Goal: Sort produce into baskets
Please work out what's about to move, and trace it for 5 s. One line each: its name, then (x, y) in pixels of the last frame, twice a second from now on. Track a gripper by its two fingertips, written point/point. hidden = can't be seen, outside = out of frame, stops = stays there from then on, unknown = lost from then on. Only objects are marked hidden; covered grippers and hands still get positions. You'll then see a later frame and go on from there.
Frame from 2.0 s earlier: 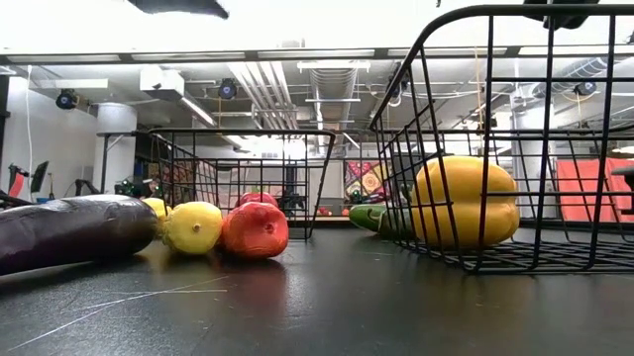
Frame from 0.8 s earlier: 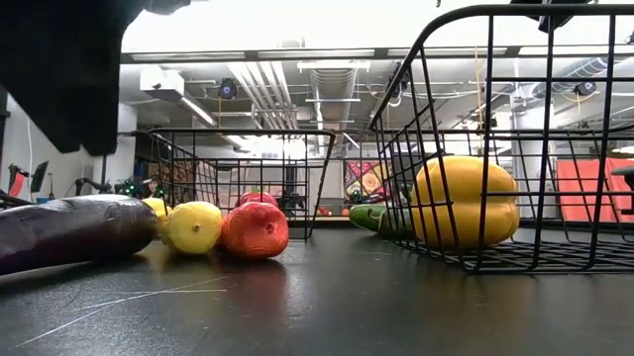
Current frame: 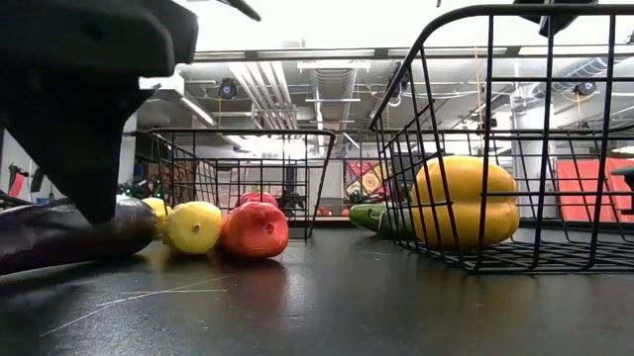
purple eggplant: (65, 232) (74, 228) (82, 223) (97, 184) (131, 40) hidden hidden hidden (308, 8) (308, 8) (376, 15)
wrinkled pale yellow lemon: (192, 227) (204, 227) (216, 227) (226, 227) stops
wrinkled red-orange fruit: (255, 230) (267, 230) (280, 229) (290, 228) stops
left gripper: (99, 222)/(109, 210) (96, 228)/(107, 215) (93, 233)/(105, 220) (98, 198)/(109, 189) (124, 42)/(134, 51) outside outside outside outside outside outside
right gripper: (541, 34)/(548, 37) (541, 33)/(548, 36) (540, 33)/(548, 36) (535, 30)/(543, 33) (517, 21)/(523, 21) outside outside outside outside outside outside

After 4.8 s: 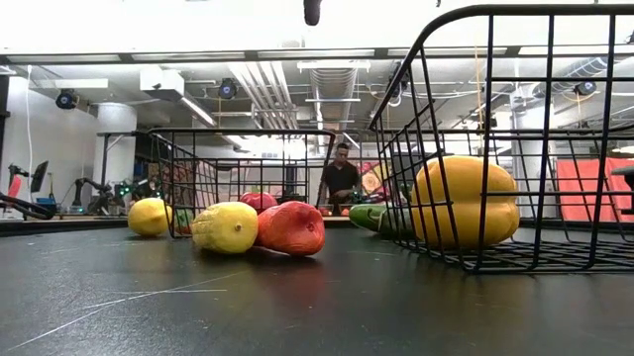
purple eggplant: (312, 5) (450, 27) (549, 58) (572, 108) (579, 164) (573, 220) stops
left gripper: outside outside outside outside outside outside outside outside outside (78, 99)/(97, 99) (86, 136)/(100, 136)
right gripper: outside outside (518, 46)/(545, 39) (528, 96)/(552, 91) (522, 120)/(549, 114) (501, 118)/(533, 110) (481, 84)/(490, 81) (475, 76)/(482, 76) (471, 72)/(478, 74) (468, 70)/(475, 73) (466, 70)/(473, 72)

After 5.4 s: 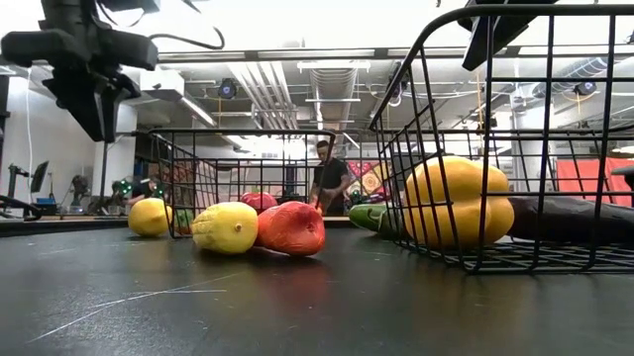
black wire basket: (241, 182) (241, 182) (241, 182) (241, 182) (241, 182) (241, 182) (241, 182) (241, 182) (243, 177) (254, 169) (260, 168)
red apple: (258, 212) (258, 212) (258, 212) (258, 212) (258, 212) (258, 212) (258, 212) (258, 212) (264, 208) (277, 204) (284, 204)
left gripper: (97, 141)/(111, 142) (126, 153)/(140, 151) (131, 166)/(151, 162) (136, 188)/(152, 180) (133, 199)/(150, 190) (129, 204)/(147, 197) (120, 192)/(139, 189) (125, 200)/(144, 197) (124, 215)/(144, 207) (122, 221)/(141, 211) (130, 199)/(146, 189)
right gripper: (465, 68)/(472, 70) (465, 68)/(472, 70) (465, 68)/(472, 70) (463, 66)/(470, 69) (462, 64)/(469, 67) (461, 63)/(468, 66) (461, 62)/(468, 65) (461, 62)/(468, 65) (460, 62)/(467, 65) (460, 62)/(467, 65) (441, 82)/(448, 84)

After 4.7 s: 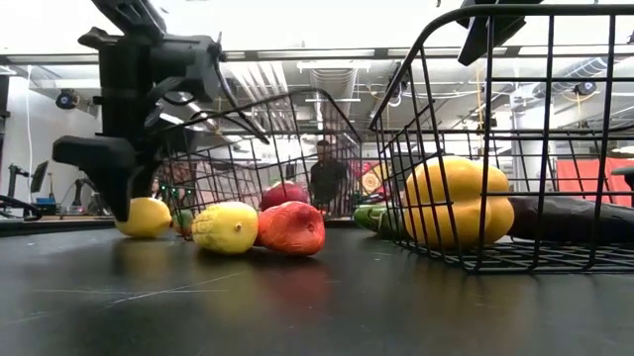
black wire basket: (260, 166) (261, 170) (262, 174) (262, 177) (259, 179) (257, 180) (257, 180) (257, 180) (258, 182) stops
red apple: (283, 203) (284, 205) (285, 208) (283, 210) (271, 210) (265, 211) stops
left gripper: (122, 222)/(141, 211) (136, 184)/(150, 175) (150, 146)/(158, 140) (161, 116)/(165, 112) (157, 116)/(161, 112) (149, 113)/(155, 109) (143, 109)/(152, 107) (160, 122)/(174, 119) (161, 93)/(171, 90) (162, 65)/(169, 62) (140, 91)/(146, 87)
right gripper: (460, 62)/(467, 65) (429, 95)/(435, 97) (398, 128)/(404, 128) (371, 145)/(377, 145) (360, 102)/(366, 103) (348, 83)/(355, 85) (335, 102)/(342, 106) (324, 113)/(331, 117) (325, 96)/(331, 100) (326, 79)/(332, 83) (330, 59)/(336, 63)

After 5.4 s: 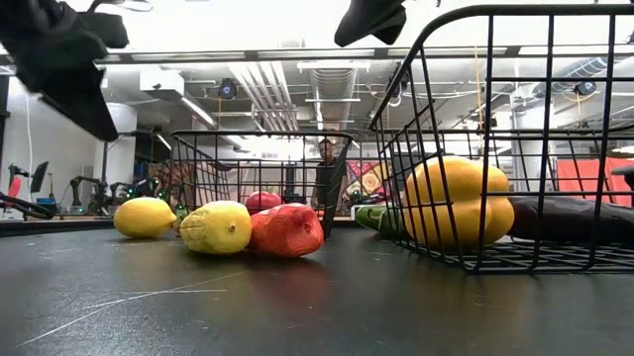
left gripper: (110, 141)/(117, 136) (127, 151)/(133, 148) (142, 164)/(147, 162) (144, 189)/(149, 192) (145, 198)/(152, 195) (139, 173)/(145, 169) (133, 148)/(139, 144) (127, 123)/(133, 119) (118, 141)/(124, 137) (109, 160)/(116, 156) (121, 180)/(127, 176)
right gripper: (336, 42)/(342, 45) (331, 33)/(337, 38) (328, 23)/(333, 28) (333, 2)/(338, 6) (333, 8)/(338, 12) (334, 12)/(339, 16) (335, 15)/(340, 20) (336, 19)/(341, 24) (338, 14)/(343, 18) (340, 9)/(345, 13) (344, 8)/(349, 12)

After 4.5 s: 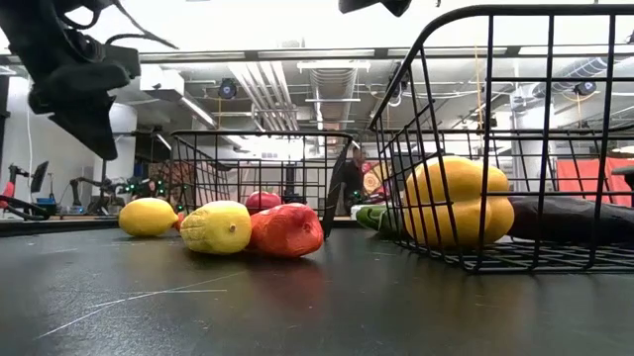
smooth yellow lemon: (148, 218) (148, 218) (148, 218) (148, 218) (148, 218) (149, 218) (151, 217) (149, 197) (146, 173) (176, 84) (245, 51)
left gripper: (109, 160)/(116, 156) (121, 180)/(127, 176) (133, 201)/(139, 195) (133, 212)/(139, 201) (137, 213)/(143, 203) (139, 225)/(144, 211) (139, 232)/(145, 217) (136, 211)/(143, 198) (132, 184)/(141, 173) (162, 92)/(172, 85) (236, 60)/(242, 53)
right gripper: (340, 9)/(345, 13) (344, 8)/(349, 12) (348, 7)/(353, 12) (348, 8)/(353, 13) (347, 8)/(352, 12) (346, 7)/(351, 11) (346, 7)/(351, 11) (346, 6)/(351, 11) (347, 6)/(352, 11) (351, 16)/(356, 20) (378, 1)/(384, 5)

